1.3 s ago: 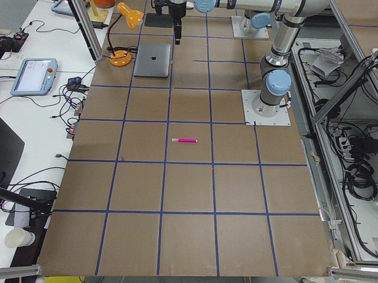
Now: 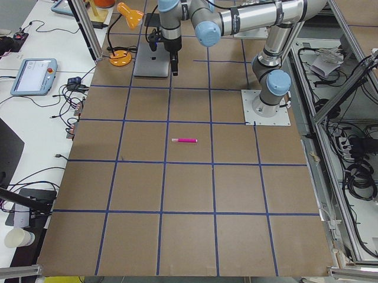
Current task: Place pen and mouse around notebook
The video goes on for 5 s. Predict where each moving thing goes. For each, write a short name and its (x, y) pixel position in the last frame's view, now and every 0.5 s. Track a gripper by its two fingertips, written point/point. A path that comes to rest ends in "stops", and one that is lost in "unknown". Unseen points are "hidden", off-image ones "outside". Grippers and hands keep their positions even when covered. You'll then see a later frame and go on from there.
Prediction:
pink pen: (184, 140) (184, 140) (184, 140) (184, 140) (184, 140) (184, 138) (181, 124) (173, 95) (178, 80) (183, 65) (185, 60)
white computer mouse: hidden hidden hidden (187, 5) hidden hidden (161, 9) (160, 15) (160, 17) stops
left gripper: outside outside outside (187, 8)/(187, 4) outside outside (162, 13)/(162, 8) (160, 18)/(160, 14) (160, 19)/(160, 15) (159, 21)/(159, 17) outside
right gripper: (175, 75)/(175, 71) (177, 101)/(177, 97) (179, 127)/(179, 122) (181, 144)/(181, 139) (180, 143)/(180, 139) (180, 140)/(180, 137) (179, 127)/(178, 124) (173, 98)/(171, 95) (178, 82)/(176, 80) (184, 67)/(181, 66) (188, 60)/(184, 59)

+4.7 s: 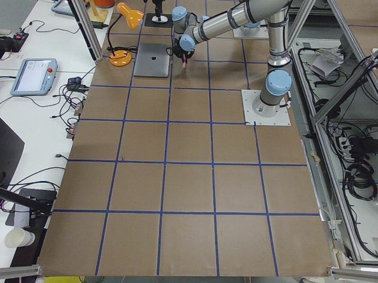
right gripper: (186, 61)/(183, 61) (189, 59)/(184, 59) (191, 57)/(186, 56) (188, 53)/(184, 51) (183, 48)/(182, 45) (180, 43)/(180, 40) (182, 43)/(182, 39) (184, 42)/(184, 38) (186, 41)/(186, 38) (188, 41)/(188, 37) (189, 40)/(189, 37)

